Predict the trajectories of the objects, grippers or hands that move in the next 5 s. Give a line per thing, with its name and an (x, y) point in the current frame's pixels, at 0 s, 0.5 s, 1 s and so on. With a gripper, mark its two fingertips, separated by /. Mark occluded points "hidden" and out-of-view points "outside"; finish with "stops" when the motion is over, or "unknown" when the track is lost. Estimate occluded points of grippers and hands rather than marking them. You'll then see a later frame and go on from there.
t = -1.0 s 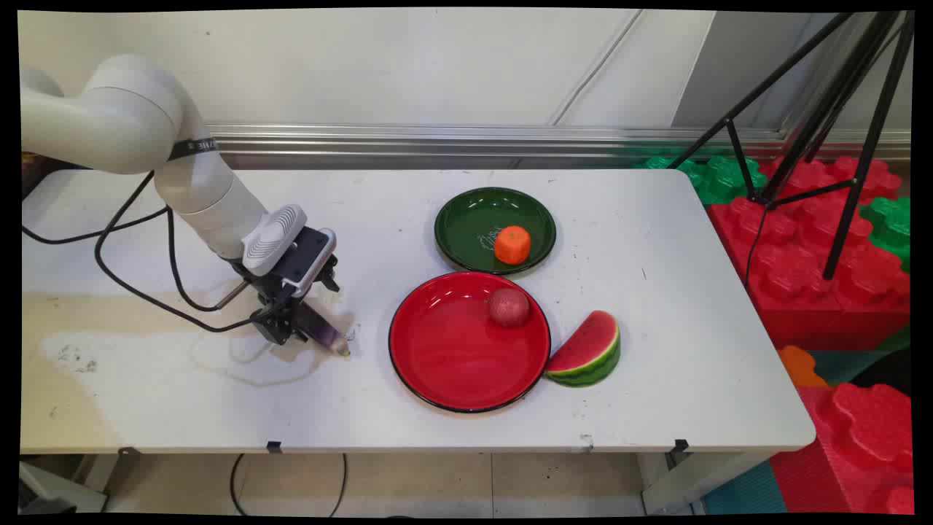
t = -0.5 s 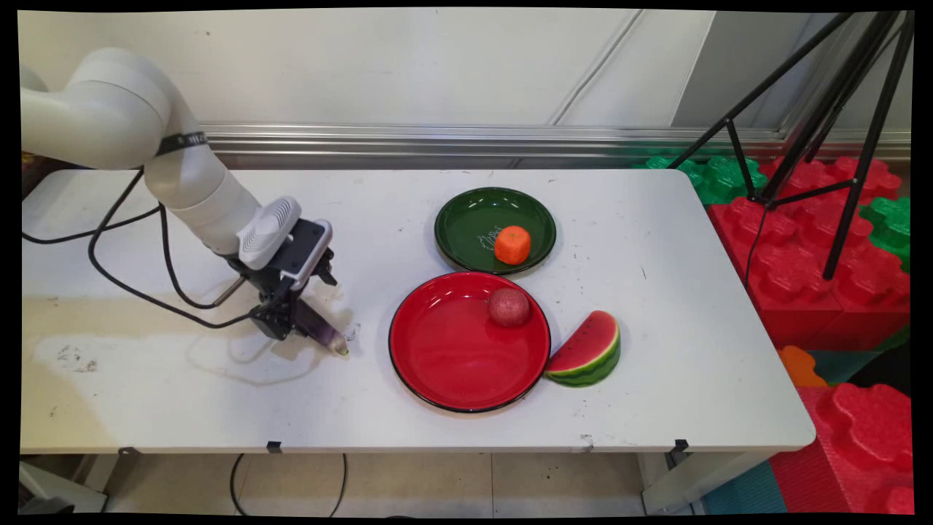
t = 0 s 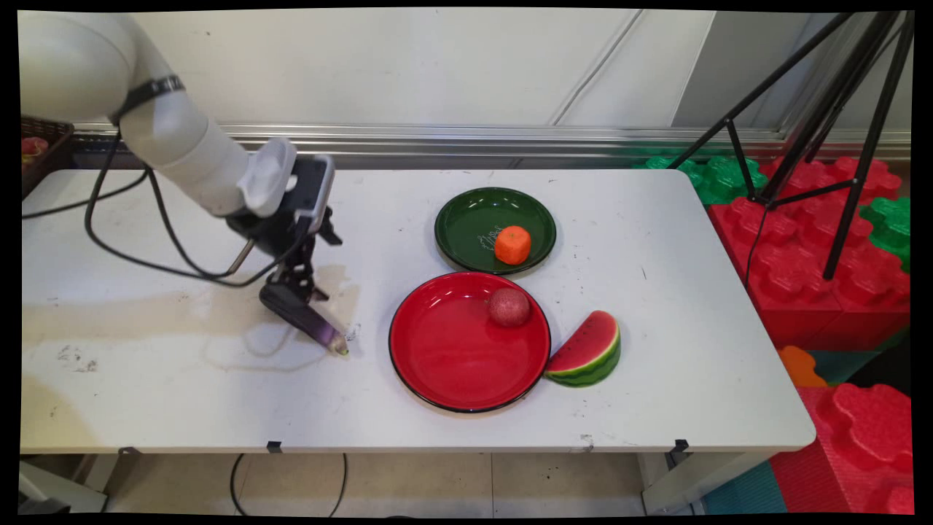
orange carrot piece: (512, 245) (512, 245) (512, 245) (512, 245) (512, 245) (512, 245) (512, 243) (493, 224) (459, 198) (422, 186) (383, 191)
black robot gripper: (325, 300)/(340, 242) (385, 250)/(383, 196) (445, 220)/(427, 185) (487, 230)/(470, 199) (515, 247)/(499, 214) (522, 254)/(507, 224) (525, 251)/(511, 229) (504, 234)/(491, 211) (467, 210)/(456, 187) (429, 199)/(420, 176) (389, 204)/(381, 180)

